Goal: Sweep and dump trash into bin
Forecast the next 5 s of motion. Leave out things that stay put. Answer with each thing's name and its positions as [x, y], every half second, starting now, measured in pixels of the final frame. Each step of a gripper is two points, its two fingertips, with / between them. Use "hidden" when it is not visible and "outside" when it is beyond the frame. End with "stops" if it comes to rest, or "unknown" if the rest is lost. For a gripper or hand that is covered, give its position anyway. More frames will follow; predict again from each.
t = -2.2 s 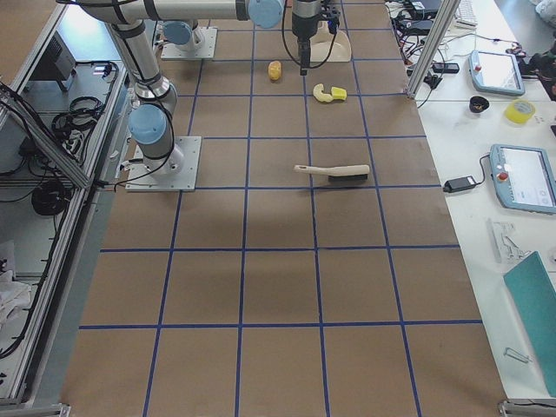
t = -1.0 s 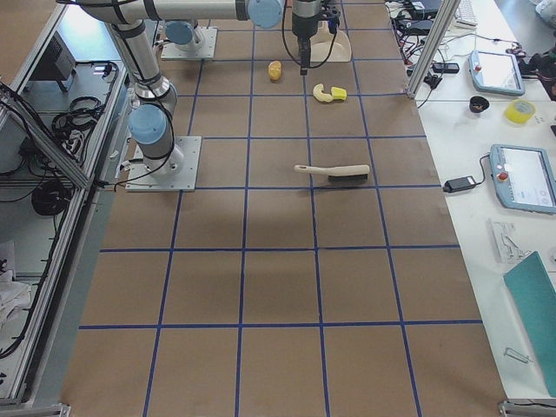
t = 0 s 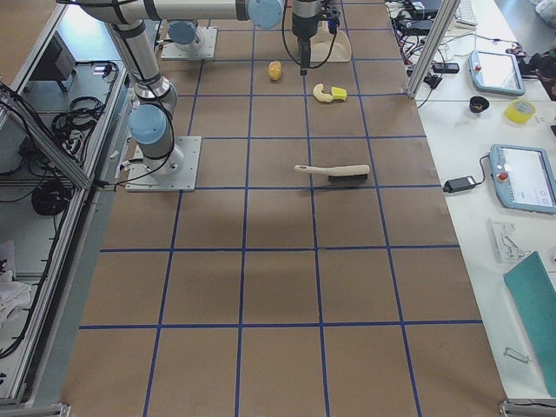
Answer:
robot's left gripper: outside outside outside outside/[334, 1] [320, 4]/[336, 7] [320, 10]/[336, 12] [321, 13]/[336, 16] [319, 14]/[334, 17] [317, 15]/[330, 18] [321, 19]/[327, 20] [324, 18]/[331, 19]
robot's right gripper: [302, 57]/[303, 75] [301, 61]/[303, 79] [302, 70]/[305, 89] [303, 82]/[306, 101] [312, 103]/[316, 123] [323, 129]/[327, 148] [317, 148]/[320, 167] [305, 157]/[308, 175] [311, 162]/[313, 179] [313, 162]/[315, 179] [312, 167]/[313, 177]

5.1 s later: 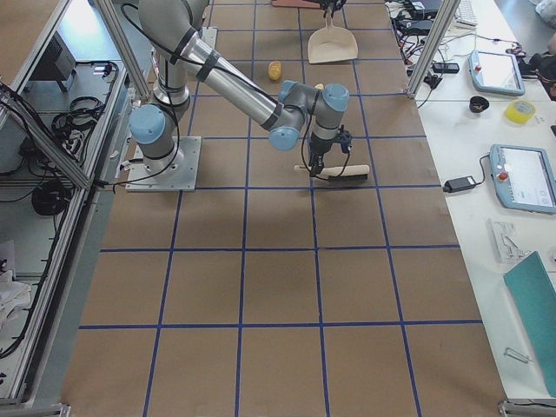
cream hand brush with black bristles: [338, 172] [338, 172] [338, 172] [338, 171] [339, 170] [340, 169] [341, 138] [334, 123] [326, 109] [318, 97] [314, 93]
beige dustpan: [332, 43] [330, 46] [328, 49] [328, 52] [328, 56] [328, 59] [328, 61] [329, 62] [330, 64] stops
robot's left gripper: [326, 18]/[332, 18] [328, 21]/[334, 21] [324, 23]/[330, 24] [323, 24]/[329, 26] [324, 29]/[331, 31] [324, 31]/[331, 32] [324, 32]/[331, 33] [326, 32]/[332, 33] stops
robot's right gripper: [311, 167]/[312, 177] [309, 168]/[310, 178] [310, 169]/[311, 178] [311, 170]/[312, 177] [311, 171]/[311, 176] [313, 167]/[314, 172] [316, 139]/[317, 144] [314, 113]/[314, 118] [302, 100]/[302, 105] [295, 93]/[294, 97] [290, 90]/[290, 94]

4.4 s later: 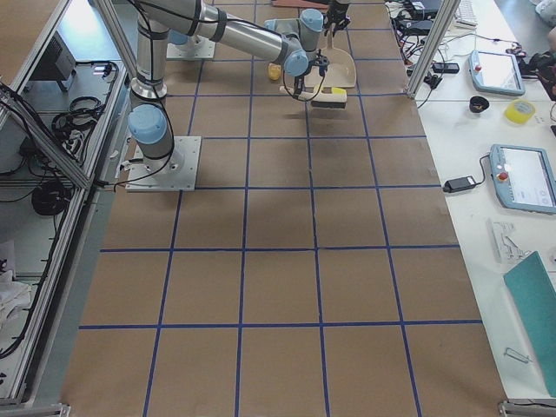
cream hand brush with black bristles: [319, 97] [314, 93] [314, 88] [314, 82] [315, 78] [317, 75] [315, 71] [306, 67] [293, 66] [280, 65] [267, 71]
beige dustpan: [331, 65] [332, 67] [333, 70] [334, 74] [335, 76] [337, 78] [339, 72] [339, 62] [333, 49] [327, 37] [305, 38]
yellow sponge block: [339, 93] [340, 91] [340, 86] [340, 80] [343, 79] [345, 80] [346, 74] [344, 63] [338, 51] [332, 39] [311, 40]
pale yellow curved piece: [321, 94] [323, 91] [324, 85] [325, 80] [328, 81] [331, 83] [333, 77] [333, 66] [326, 54] [319, 42] [298, 42]
robot's left gripper: [326, 35]/[333, 36] [326, 36]/[333, 37] [327, 39]/[334, 39] [331, 44]/[337, 44] [332, 49]/[339, 50] [333, 51]/[340, 52] [334, 48]/[341, 48] [333, 35]/[340, 35] [332, 25]/[338, 25] [323, 13]/[329, 14] [304, 13]/[310, 15]
robot's right gripper: [295, 94]/[295, 98] [291, 91]/[290, 95] [291, 86]/[290, 90] [289, 80]/[288, 83] [291, 76]/[290, 80] [294, 73]/[293, 77] [292, 69]/[291, 73] [280, 63]/[280, 67] [266, 65]/[265, 68] [256, 61]/[255, 65] [244, 66]/[242, 70]

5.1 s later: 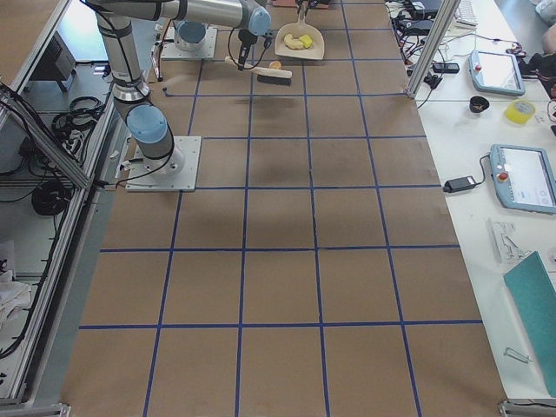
cream hand brush with black bristles: [264, 72] [263, 70] [262, 70] [260, 70] [260, 66] [260, 61] [262, 58] [266, 56] [271, 55] [276, 55] [293, 74]
beige dustpan: [300, 39] [288, 38] [284, 40] [283, 44] [284, 48] [284, 53] [285, 57] [288, 55] [293, 48] [298, 42] hidden
yellow sponge block: [306, 41] [295, 40] [290, 41] [289, 45] [289, 49] [290, 54] [294, 58] [298, 55] [303, 49] [307, 43] hidden
pale yellow curved piece: [293, 43] [281, 42] [277, 44] [276, 48] [277, 52] [277, 57] [283, 61] [287, 59] [290, 52] [293, 46] hidden
orange potato-like lump: [275, 70] [275, 70] [275, 70] [275, 70] [277, 64] [281, 56] [284, 52] [288, 47] [293, 40] [297, 34] hidden
robot's left gripper: [299, 14]/[305, 16] [284, 13]/[290, 15] [281, 14]/[287, 14] [279, 18]/[285, 18] [278, 22]/[284, 22] [279, 27]/[285, 28] [282, 32]/[288, 33] [283, 33]/[290, 34] [287, 32]/[294, 33] [294, 18]/[301, 19] [298, 4]/[304, 5]
robot's right gripper: [241, 67]/[240, 70] [238, 65]/[237, 68] [238, 64]/[236, 67] [237, 64]/[236, 68] [236, 63]/[235, 67] [239, 54]/[237, 58] [241, 48]/[239, 52] [241, 51]/[240, 54] [244, 49]/[243, 52] [251, 51]/[251, 55] [267, 62]/[267, 66]

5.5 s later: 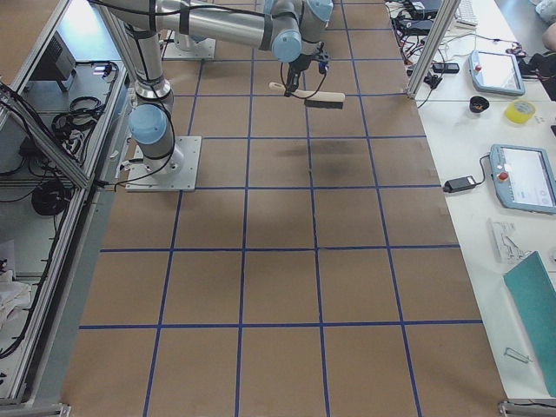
cream hand brush with black bristles: [314, 96] [324, 117] [334, 138] [339, 153] [338, 161] [338, 169] [339, 170] stops
robot's right gripper: [286, 92]/[286, 96] [296, 120]/[296, 125] [307, 137]/[308, 141] [315, 161]/[316, 167] [314, 166]/[315, 172] [311, 168]/[312, 173] [312, 170]/[313, 175] stops

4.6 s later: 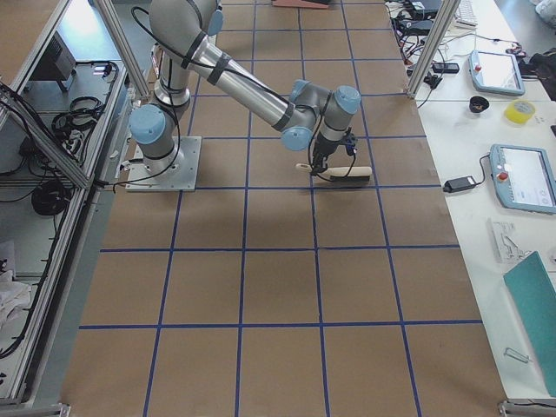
robot's left gripper: outside outside outside outside outside outside outside outside outside outside [335, 6]/[341, 7]
robot's right gripper: [313, 171]/[313, 176] [315, 171]/[316, 177] [316, 170]/[316, 178] [317, 167]/[318, 178] [324, 159]/[327, 176] [324, 140]/[327, 158] [315, 114]/[319, 132] [302, 88]/[305, 106] [297, 78]/[299, 95] stops

